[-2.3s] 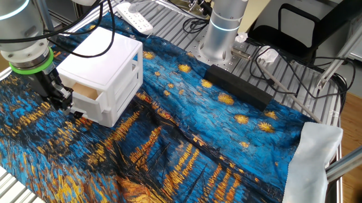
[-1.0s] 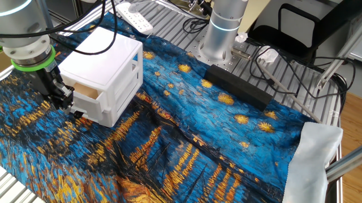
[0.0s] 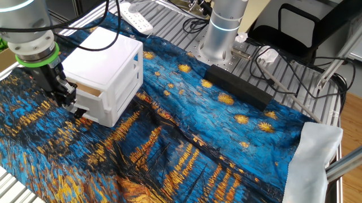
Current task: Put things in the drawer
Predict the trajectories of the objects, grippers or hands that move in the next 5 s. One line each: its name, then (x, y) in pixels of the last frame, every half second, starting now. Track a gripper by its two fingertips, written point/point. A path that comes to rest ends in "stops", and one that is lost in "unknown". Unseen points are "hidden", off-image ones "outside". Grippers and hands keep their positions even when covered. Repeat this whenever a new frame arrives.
gripper: (69, 108)/(63, 106) (71, 106)/(65, 103) (71, 104)/(65, 102) (73, 103)/(67, 100) (74, 101)/(68, 98) (74, 100)/(68, 98) (74, 101)/(68, 99) (74, 102)/(67, 99) (80, 102)/(63, 95) (81, 101)/(61, 92) (83, 99)/(67, 92)

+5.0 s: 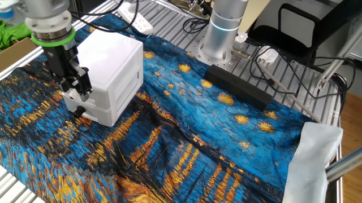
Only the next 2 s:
gripper: (83, 99)/(67, 92) (95, 99)/(78, 90) (101, 107)/(90, 101) (113, 106)/(101, 99) (111, 109)/(99, 102)

